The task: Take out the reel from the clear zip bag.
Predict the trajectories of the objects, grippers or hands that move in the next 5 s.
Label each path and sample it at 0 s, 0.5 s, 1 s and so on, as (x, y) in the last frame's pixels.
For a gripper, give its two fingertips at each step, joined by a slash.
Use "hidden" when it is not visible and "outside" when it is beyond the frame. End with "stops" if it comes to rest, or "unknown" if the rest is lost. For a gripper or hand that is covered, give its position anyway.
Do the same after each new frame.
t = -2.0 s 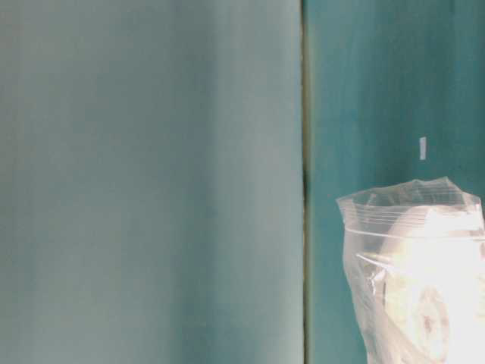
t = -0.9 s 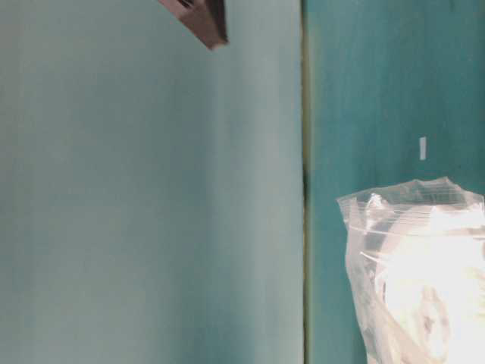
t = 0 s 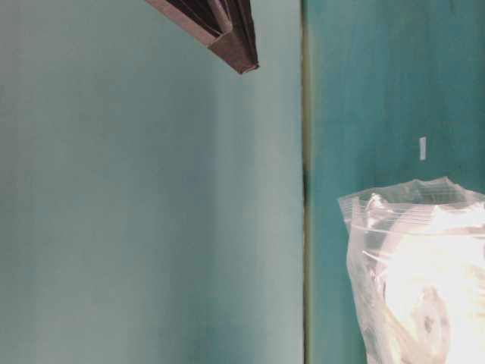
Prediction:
white component reel: (432, 318) (432, 318) (432, 314) (432, 314) (432, 313) (432, 313) (432, 315) (432, 318) (433, 320) (434, 292) (435, 231)
black robot gripper: (246, 71)/(255, 67) (246, 71)/(256, 67) (279, 79)/(290, 72) (348, 135)/(366, 111) (379, 176)/(396, 150) (393, 202)/(414, 178) (405, 226)/(426, 202) (409, 234)/(430, 210) (419, 224)/(430, 215) (421, 189)/(429, 181) (420, 127)/(426, 119)

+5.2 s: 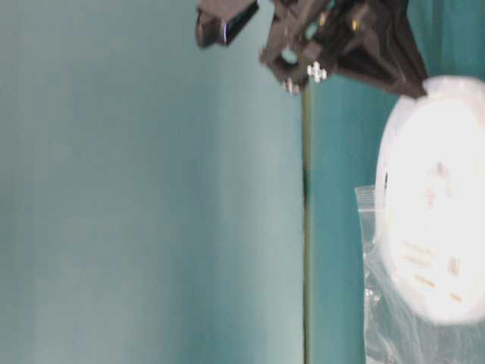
white component reel: (434, 199) (434, 127) (433, 76) (433, 43) stops
black robot gripper: (418, 96)/(425, 88) (417, 29)/(424, 20) outside outside outside outside outside outside outside outside outside

